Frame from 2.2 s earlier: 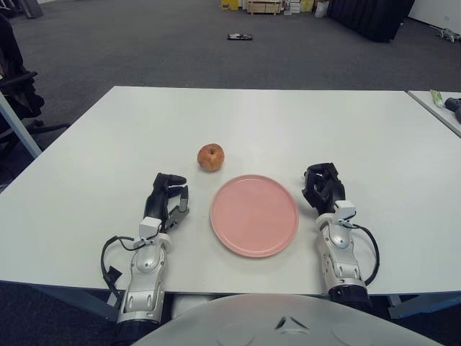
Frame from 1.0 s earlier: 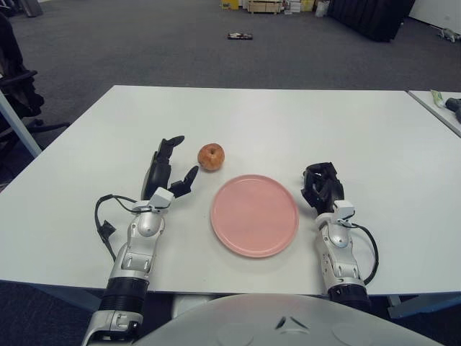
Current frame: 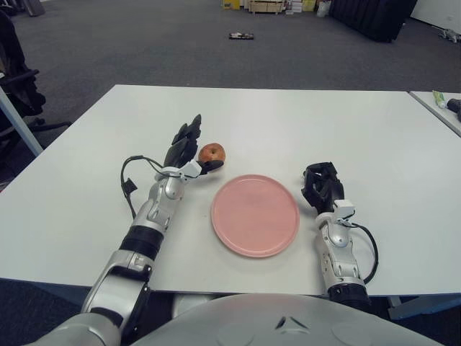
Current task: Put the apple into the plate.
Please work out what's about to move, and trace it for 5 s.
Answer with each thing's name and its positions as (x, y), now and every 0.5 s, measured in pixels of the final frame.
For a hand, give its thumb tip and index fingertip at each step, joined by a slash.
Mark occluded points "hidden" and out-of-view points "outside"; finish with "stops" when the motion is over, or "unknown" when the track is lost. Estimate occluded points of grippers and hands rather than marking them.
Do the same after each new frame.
left robot hand: (223, 163)/(200, 115) (226, 161)/(205, 115) (225, 159)/(206, 118) (225, 159)/(207, 123) (223, 164)/(207, 125) (222, 165)/(210, 130) (221, 166)/(213, 135) (220, 168)/(216, 139) (218, 169)/(219, 141) (216, 169)/(219, 141) (213, 169)/(218, 141)

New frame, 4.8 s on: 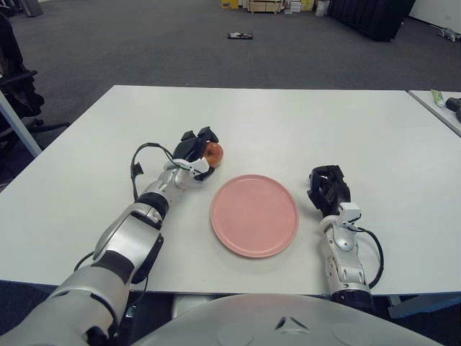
red apple: (210, 154) (209, 152) (211, 143) (221, 140) (237, 150) (261, 200) (254, 210) (257, 210) (257, 214) (257, 218) (257, 218)
left robot hand: (214, 169)/(218, 141) (214, 166)/(217, 138) (216, 159)/(219, 128) (226, 157)/(230, 122) (241, 169)/(249, 131) (256, 218)/(280, 189) (245, 226)/(274, 203) (248, 226)/(277, 203) (247, 232)/(282, 202) (246, 238)/(287, 196) (247, 239)/(287, 187)

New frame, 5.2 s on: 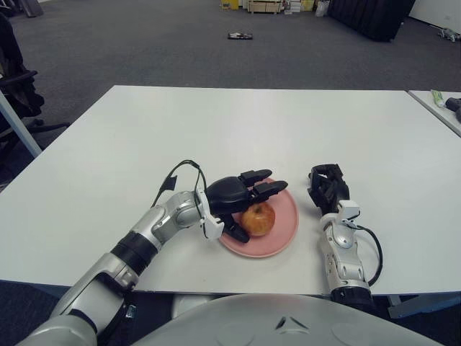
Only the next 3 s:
red apple: (257, 218) (252, 222) (249, 225) (253, 219) (255, 216) stops
left robot hand: (248, 240)/(287, 184) (235, 203)/(261, 149) (220, 173)/(236, 124) (202, 169)/(214, 139) (193, 171)/(200, 155) (195, 180)/(197, 172) (197, 182)/(197, 175)

